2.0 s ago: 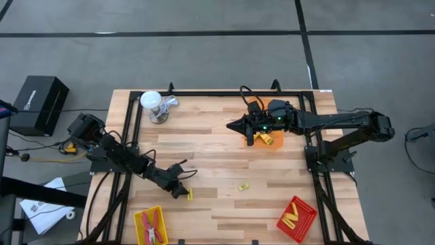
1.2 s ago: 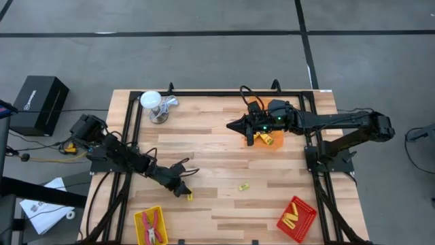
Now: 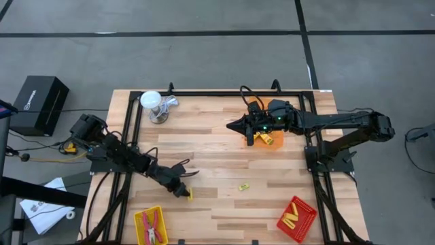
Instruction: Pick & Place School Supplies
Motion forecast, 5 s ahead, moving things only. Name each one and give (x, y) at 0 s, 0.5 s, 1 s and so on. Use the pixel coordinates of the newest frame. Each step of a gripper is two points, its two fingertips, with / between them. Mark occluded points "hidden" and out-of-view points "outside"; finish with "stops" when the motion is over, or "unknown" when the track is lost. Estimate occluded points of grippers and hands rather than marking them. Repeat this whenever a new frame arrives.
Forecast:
robot's left gripper: (187, 193)/(189, 194) (186, 192)/(188, 193) (183, 194)/(185, 195) (181, 195)/(183, 196) (188, 187)/(190, 188) (196, 166)/(197, 167) (188, 159)/(189, 160) (184, 160)/(185, 161) stops
robot's right gripper: (226, 126)/(226, 126) (226, 126)/(226, 126) (226, 126)/(226, 126) (226, 126)/(226, 126) (226, 129)/(226, 129) (218, 174)/(218, 173) (192, 188)/(192, 188) (190, 200)/(190, 200) (191, 194)/(191, 194) stops

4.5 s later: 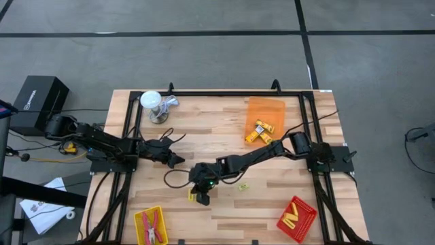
robot's right gripper: (191, 192)/(191, 192) (190, 192)/(190, 192) (190, 189)/(190, 189) (191, 195)/(191, 195) (194, 194)/(194, 194) (198, 194)/(198, 194) (186, 193)/(186, 193) (188, 193)/(188, 193) (190, 193)/(190, 193) (190, 191)/(190, 191) (180, 190)/(180, 190)

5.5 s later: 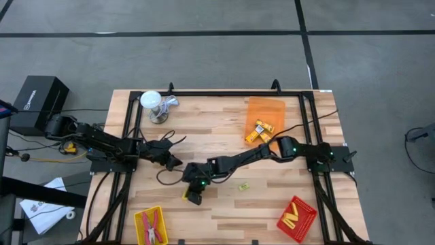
robot's left gripper: (181, 162)/(183, 163) (181, 162)/(183, 163) (181, 162)/(183, 163) (181, 162)/(183, 163) (181, 162)/(183, 163) (181, 162)/(183, 164) (181, 162)/(183, 164) (180, 161)/(182, 163) (179, 162)/(181, 164) (185, 171)/(185, 173) (184, 178)/(184, 178)
robot's right gripper: (187, 197)/(187, 197) (194, 198)/(194, 198) (182, 194)/(182, 194) (186, 194)/(186, 194) (193, 197)/(193, 197) (188, 196)/(188, 196) (181, 190)/(181, 190) (186, 189)/(186, 189) (194, 189)/(194, 189) (196, 178)/(196, 178) (196, 155)/(196, 155)

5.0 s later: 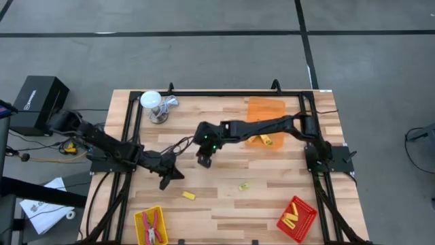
robot's left gripper: (184, 178)/(184, 178) (189, 194)/(189, 194) (191, 190)/(191, 190) (189, 195)/(189, 195) (189, 196)/(189, 196) (190, 193)/(190, 193) (192, 187)/(192, 187) (192, 189)/(192, 189) (190, 193)/(190, 193) (190, 192)/(190, 192) (189, 195)/(189, 195)

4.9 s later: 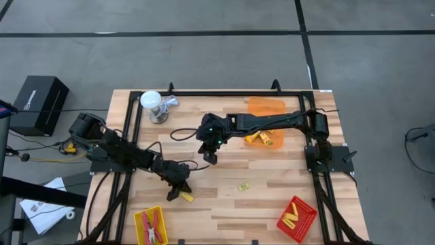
robot's left gripper: (191, 192)/(191, 192) (186, 196)/(186, 196) (189, 189)/(189, 189) (189, 189)/(189, 189) (193, 178)/(193, 178) (183, 181)/(183, 183) (182, 184)/(180, 191) (185, 186)/(183, 194) (186, 185)/(184, 193) (188, 190)/(185, 198) (188, 193)/(187, 194)
robot's right gripper: (199, 152)/(199, 152) (198, 152)/(198, 152) (197, 151)/(197, 151) (198, 151)/(198, 151) (197, 143)/(197, 143) (202, 114)/(202, 114) (208, 112)/(208, 112) stops

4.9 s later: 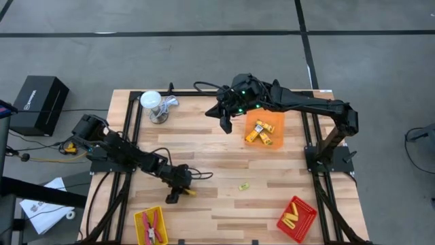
yellow eraser: (189, 191) (196, 180) (198, 133) (200, 98) (206, 87) (213, 85) (214, 85) (217, 86) (216, 86) (213, 86) (212, 84)
robot's left gripper: (188, 192)/(187, 195) (195, 184)/(195, 185) (205, 130)/(205, 131) (200, 101)/(200, 102) (207, 89)/(207, 90) (215, 89)/(215, 90) (215, 88)/(215, 90) (217, 90)/(217, 91) (215, 90)/(215, 91) stops
robot's right gripper: (206, 114)/(206, 114) (205, 108)/(205, 108) (219, 89)/(220, 87) (216, 86)/(216, 78) (216, 90)/(215, 83) (216, 89)/(215, 82) (216, 89)/(215, 83) (213, 89)/(213, 84) stops

